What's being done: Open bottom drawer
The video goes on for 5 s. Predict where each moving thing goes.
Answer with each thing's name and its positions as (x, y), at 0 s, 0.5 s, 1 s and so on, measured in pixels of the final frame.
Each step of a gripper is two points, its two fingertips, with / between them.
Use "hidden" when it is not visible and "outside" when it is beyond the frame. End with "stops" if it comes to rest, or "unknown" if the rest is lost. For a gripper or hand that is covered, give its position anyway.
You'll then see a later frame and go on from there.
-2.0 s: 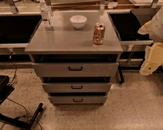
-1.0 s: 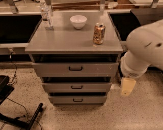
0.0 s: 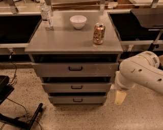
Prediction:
white gripper with yellow fingers: (118, 104)/(117, 73) (116, 106)/(115, 76) (108, 112)/(109, 85) (103, 113)/(104, 88) (101, 113)/(103, 88) (100, 113)/(101, 90) (98, 115)/(97, 92) (96, 116)/(95, 95) (94, 116)/(92, 96) (92, 115)/(91, 96) (90, 113)/(89, 95)

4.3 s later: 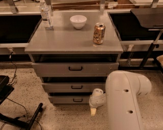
white gripper with yellow fingers: (93, 116)/(91, 96) (91, 114)/(89, 96) (90, 112)/(90, 95) (93, 110)/(94, 94) (97, 109)/(98, 94) (97, 110)/(98, 94) (93, 112)/(94, 95) (91, 114)/(92, 96) (93, 113)/(93, 97) (94, 113)/(95, 97) (94, 114)/(94, 96)

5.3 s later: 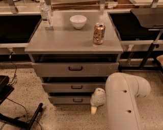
grey drawer with black handle: (78, 98) (78, 98) (78, 98) (78, 98) (78, 99) (78, 100) (77, 101) stops
white gripper with yellow fingers: (93, 114)/(93, 95) (91, 113)/(91, 95) (89, 111)/(89, 95) (89, 108)/(90, 94) (90, 105)/(90, 94) (89, 105)/(90, 95) (89, 106)/(90, 96) (90, 107)/(91, 97) (90, 107)/(91, 97) stops

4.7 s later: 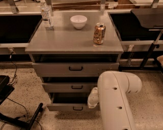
grey drawer with black handle: (77, 102) (77, 102) (77, 102) (77, 102) (77, 102) (77, 102) (77, 103) (77, 104) (77, 105) (77, 107) (77, 107)
white gripper with yellow fingers: (91, 108)/(92, 98) (91, 108)/(92, 98) (91, 111)/(92, 99) (92, 115)/(92, 100) (92, 117)/(92, 101) (92, 120)/(92, 103) (93, 119)/(93, 104) (93, 117)/(93, 105) (94, 117)/(93, 106) (94, 118)/(94, 108) (95, 120)/(94, 109)

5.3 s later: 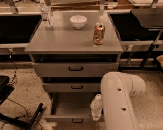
grey drawer with black handle: (77, 108) (77, 109) (77, 110) (77, 111) (77, 112) stops
white gripper with yellow fingers: (96, 121)/(95, 110) (96, 123)/(96, 112) (97, 125)/(96, 114) (97, 127)/(97, 116) (98, 128)/(98, 118) (98, 129)/(98, 119) stops

